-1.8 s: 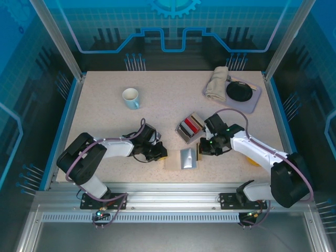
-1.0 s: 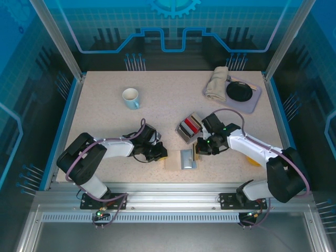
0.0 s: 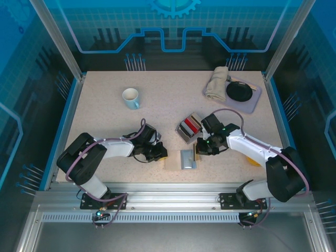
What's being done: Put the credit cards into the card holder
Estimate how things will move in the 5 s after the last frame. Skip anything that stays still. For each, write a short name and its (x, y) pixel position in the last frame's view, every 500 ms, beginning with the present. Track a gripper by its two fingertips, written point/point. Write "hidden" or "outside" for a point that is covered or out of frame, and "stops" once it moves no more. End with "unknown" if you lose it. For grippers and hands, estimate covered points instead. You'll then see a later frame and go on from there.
gold card with black stripe: (196, 152) (192, 150) (196, 151) (196, 151) (191, 152) (186, 155) (190, 155) (202, 152) stops
robot's left gripper: (166, 157)/(167, 157) (167, 157)/(168, 157) (167, 157)/(168, 157) (167, 157)/(168, 157) (169, 156)/(170, 156) (168, 157)/(172, 154) (171, 158)/(175, 156) stops
robot's right gripper: (198, 152)/(198, 152) (193, 151)/(193, 151) (200, 151)/(200, 151) (198, 152)/(198, 152) (191, 151)/(191, 151) (188, 156)/(188, 156) (191, 154)/(191, 154) (204, 152)/(204, 152) (204, 153)/(204, 153) (204, 154)/(204, 154) (200, 153)/(200, 153)

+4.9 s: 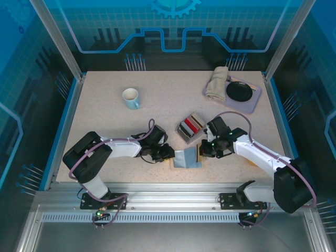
gold card with black stripe: (200, 153) (202, 151) (198, 146) (192, 153) (191, 154) (192, 156) (191, 157) (190, 157) (191, 156) (189, 159) (186, 159)
robot's right gripper: (201, 154)/(201, 154) (199, 151)/(199, 151) (200, 148)/(200, 148) (191, 156)/(191, 156) (193, 154)/(193, 154) (193, 158)/(193, 158) (193, 157)/(193, 157) (192, 158)/(192, 158) (194, 156)/(194, 156) (192, 160)/(192, 160) (191, 160)/(191, 160)

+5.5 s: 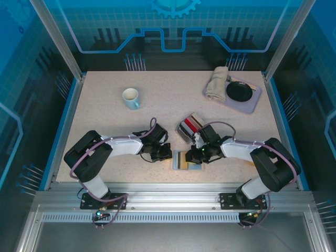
robot's left gripper: (171, 158)/(171, 158) (171, 158)/(171, 158) (171, 158)/(171, 158) (168, 157)/(169, 157) (166, 150)/(170, 149) (169, 139)/(173, 136) (170, 139)/(174, 136) (170, 139)/(174, 136) (170, 139)/(174, 136) (170, 139)/(174, 136) (171, 137)/(175, 134)
robot's right gripper: (185, 161)/(186, 161) (188, 162)/(190, 162) (185, 162)/(186, 162) (201, 137)/(207, 138) (193, 129)/(197, 128) (191, 124)/(195, 122) (191, 125)/(195, 122) (193, 123)/(196, 121) (195, 121)/(195, 120) (194, 120)/(195, 120) (194, 118)/(194, 118)

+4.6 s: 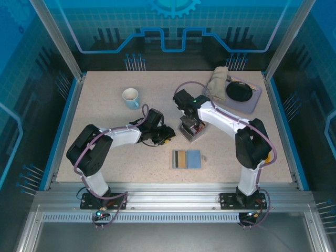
red card: (193, 124) (194, 122) (191, 120) (187, 119) (186, 124) (182, 141) (181, 153) (183, 156) (184, 157) (185, 159) (187, 159)
robot's left gripper: (170, 139)/(174, 136) (171, 134)/(176, 130) (179, 120)/(183, 113) (182, 119)/(185, 113) (185, 116)/(185, 116) (180, 130)/(180, 130) (178, 151)/(178, 150) (180, 154)/(181, 154) (182, 155)/(182, 155) (180, 157)/(181, 157) (183, 158)/(183, 157)
robot's right gripper: (194, 120)/(194, 120) (195, 117)/(196, 117) (195, 118)/(195, 118) (193, 117)/(193, 117) (195, 118)/(195, 118) (197, 136)/(205, 139) (199, 156)/(207, 157) (200, 157)/(206, 158) stops

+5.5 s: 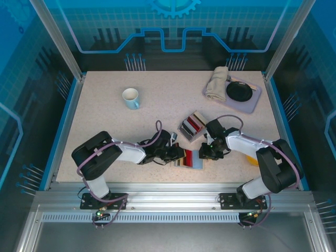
red card: (188, 158) (190, 158) (191, 159) (192, 159) (193, 160) stops
robot's left gripper: (185, 155)/(185, 155) (186, 156)/(187, 156) (187, 157)/(187, 157) (187, 158)/(189, 157) (189, 158)/(189, 158) (191, 160)/(192, 159) (190, 160)/(191, 159) (190, 160)/(190, 160) (191, 160)/(191, 159) (184, 158)/(190, 157) (169, 150)/(175, 147)
robot's right gripper: (201, 158)/(206, 158) (201, 157)/(206, 158) (201, 157)/(206, 158) (201, 157)/(206, 158) (202, 157)/(206, 158) (202, 158)/(205, 158) (202, 157)/(206, 158) (202, 158)/(206, 158) (202, 158)/(205, 158) (202, 153)/(208, 154) (198, 133)/(204, 132)

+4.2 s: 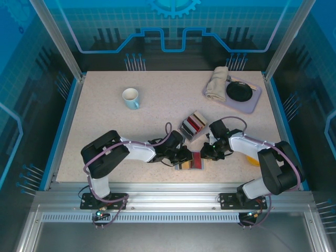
black card: (187, 131) (187, 131) (187, 131) (187, 131) (187, 131) (187, 130) (188, 129) (188, 127) (188, 124) (187, 123) (188, 121)
robot's left gripper: (190, 160)/(192, 159) (182, 155)/(188, 153) (164, 147)/(170, 143) (162, 144)/(168, 139) (161, 144)/(168, 139) (161, 144)/(168, 139) (161, 145)/(168, 140) (162, 144)/(168, 139) (168, 135)/(175, 128) (181, 125)/(184, 120) (183, 119)/(183, 119)
robot's right gripper: (202, 157)/(205, 158) (202, 142)/(210, 143) (190, 130)/(195, 129) (186, 128)/(191, 124) (187, 128)/(192, 123) (189, 126)/(191, 124) (190, 124)/(191, 124) (190, 124)/(190, 124) (198, 120)/(198, 120) (192, 121)/(192, 121) (193, 119)/(194, 120)

